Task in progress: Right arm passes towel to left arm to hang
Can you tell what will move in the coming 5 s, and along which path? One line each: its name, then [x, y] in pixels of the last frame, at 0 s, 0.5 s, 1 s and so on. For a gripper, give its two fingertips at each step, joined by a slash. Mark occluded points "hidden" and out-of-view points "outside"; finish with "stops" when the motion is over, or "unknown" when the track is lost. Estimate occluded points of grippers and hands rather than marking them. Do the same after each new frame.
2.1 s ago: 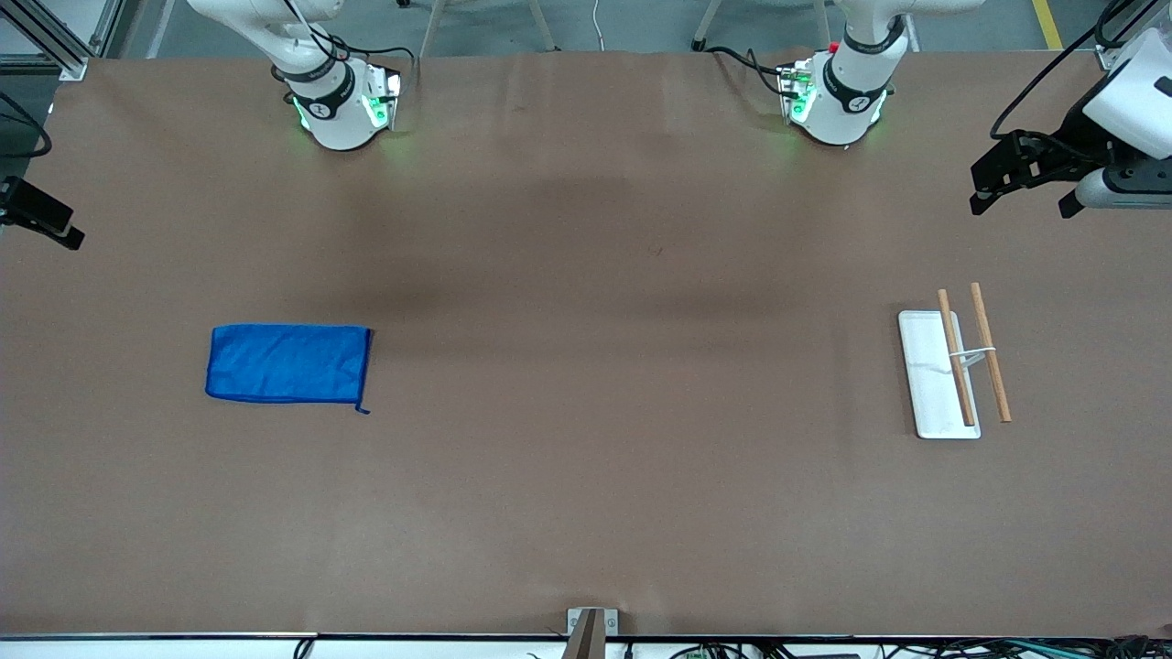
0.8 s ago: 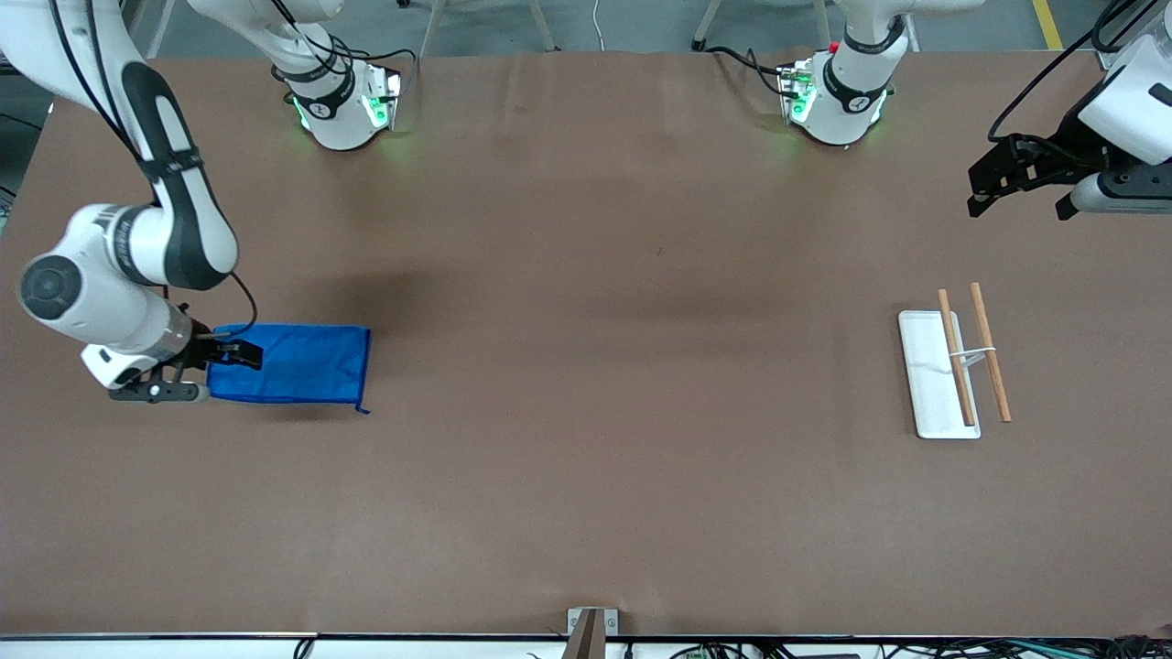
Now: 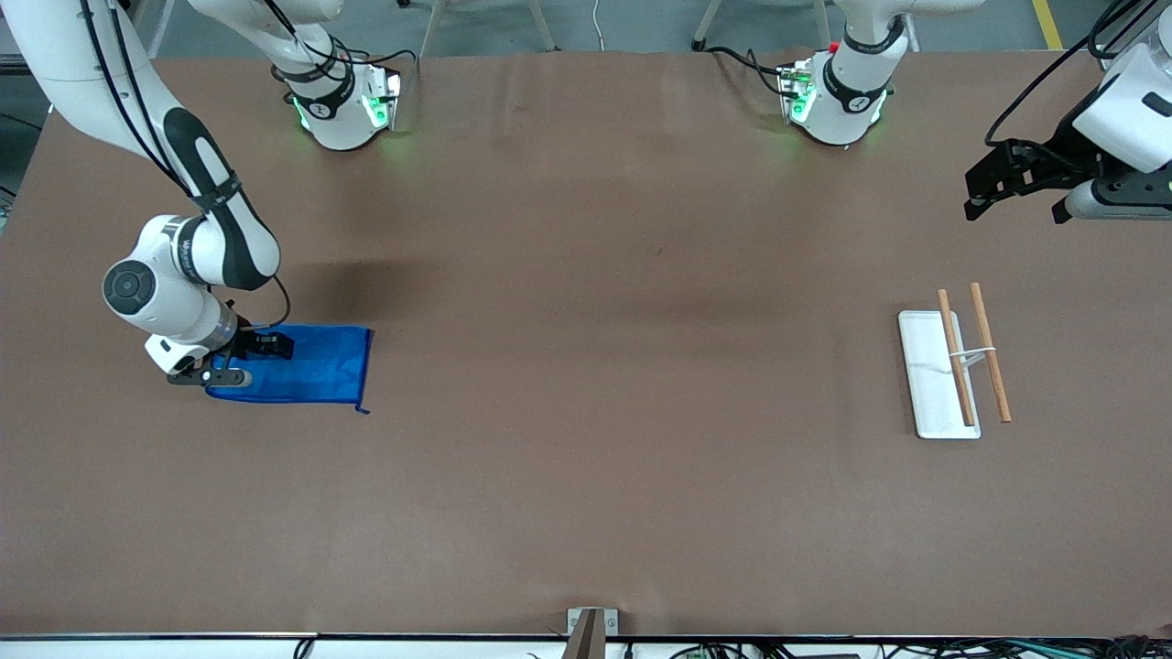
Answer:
blue towel: [289, 364] [289, 364] [289, 364] [288, 364] [353, 348] [446, 324] [538, 300] [673, 279] [743, 237] [752, 220] [758, 218]
robot's left gripper: [971, 215]/[1052, 217] [971, 215]/[1052, 217] [970, 214]/[1051, 217] [967, 217]/[1047, 220] [964, 221]/[1044, 223] [964, 223]/[1044, 226] [939, 219]/[1014, 226] [906, 222]/[973, 241] [874, 222]/[922, 254] [852, 214]/[869, 246] [861, 229]/[849, 248]
robot's right gripper: [243, 354]/[285, 354] [250, 354]/[285, 354] [257, 356]/[275, 356] [262, 355]/[267, 355] [229, 353]/[236, 353] [328, 331]/[335, 332] [517, 285]/[524, 287] [667, 268]/[671, 270] [743, 229]/[746, 232] [756, 212]/[757, 217] [760, 213]/[761, 218]

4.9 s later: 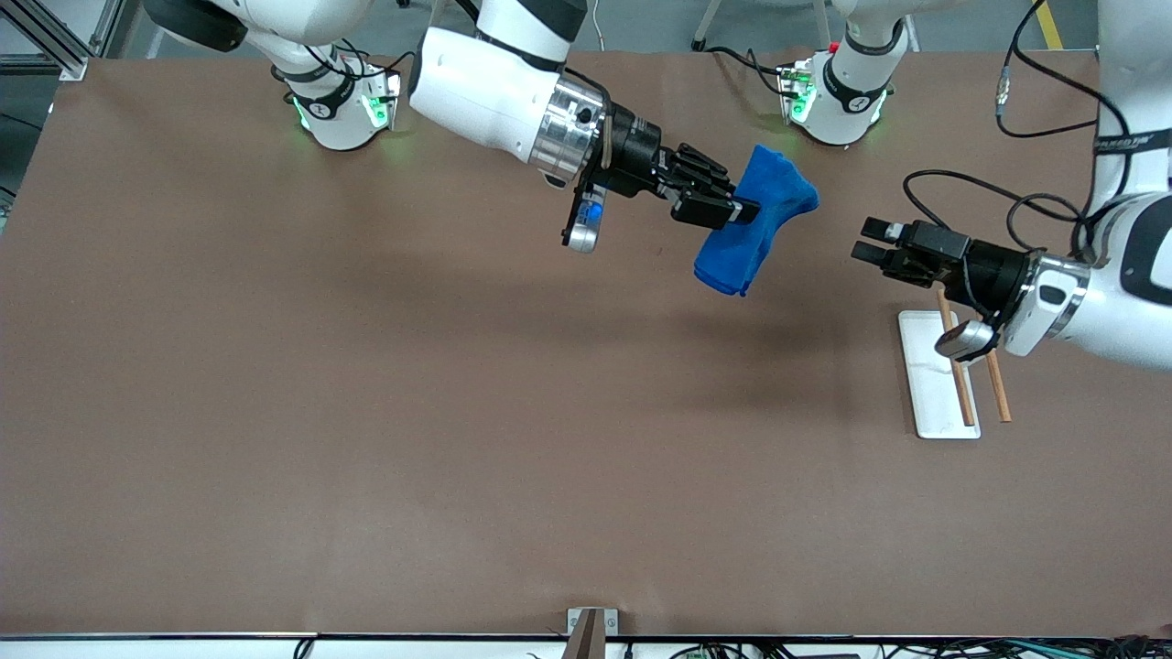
blue towel: [755, 220] [778, 207] [777, 209] [781, 212] [786, 215] [791, 223] [798, 298] [887, 328] [962, 335] [992, 335] [1001, 334]
robot's left gripper: [863, 225]/[854, 247] [816, 223]/[804, 237] [785, 215]/[775, 227] [775, 219]/[771, 226] [789, 228]/[789, 228] [817, 245]/[817, 245] [842, 265]/[843, 265] [914, 290]/[915, 291] [1008, 308]/[1009, 308] [1062, 313]/[1063, 313] [1063, 308]/[1064, 308]
robot's right gripper: [758, 212]/[760, 217] [783, 198]/[784, 202] [789, 196]/[791, 199] [792, 190]/[794, 193] [792, 190]/[794, 192] [788, 197]/[790, 200] [715, 241]/[733, 256] [535, 302]/[583, 322] [305, 370]/[359, 389] [107, 347]/[177, 355] [36, 265]/[111, 277]

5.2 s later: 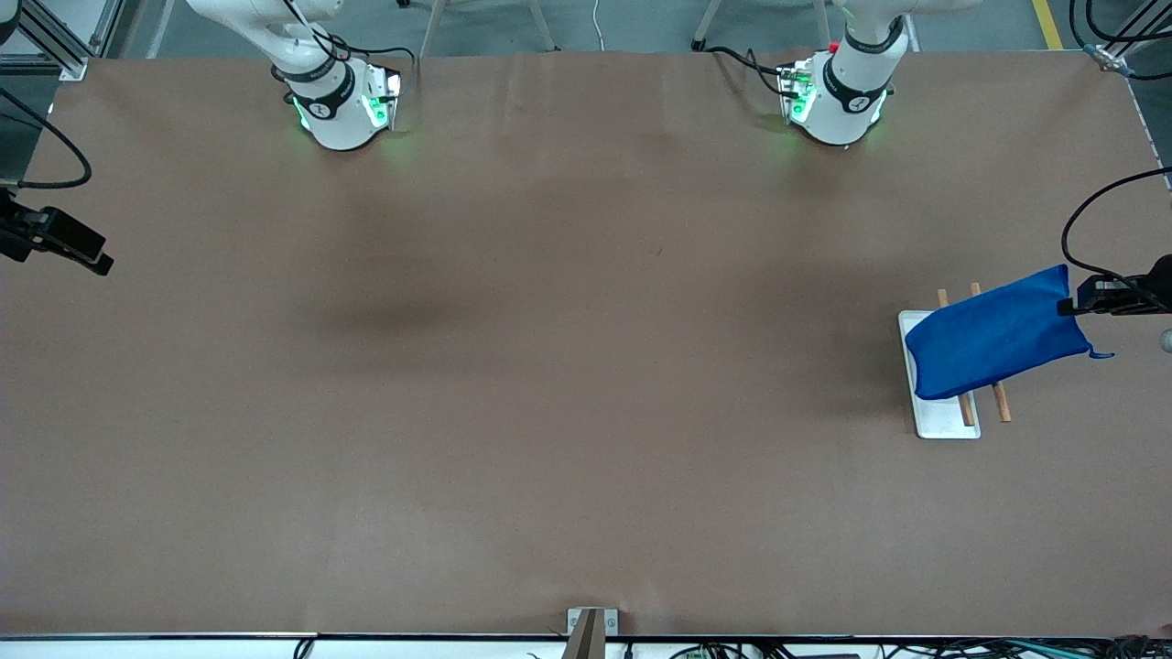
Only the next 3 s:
blue towel: [998, 333] [996, 335] [968, 346] [958, 348] stops
robot's left gripper: [1062, 310]/[1063, 310] [1063, 305]/[1067, 305] [1080, 312]/[1123, 318] [1061, 321]/[1128, 333] [993, 283]/[1072, 289] [1002, 188]/[1088, 193] [990, 213]/[1074, 216]

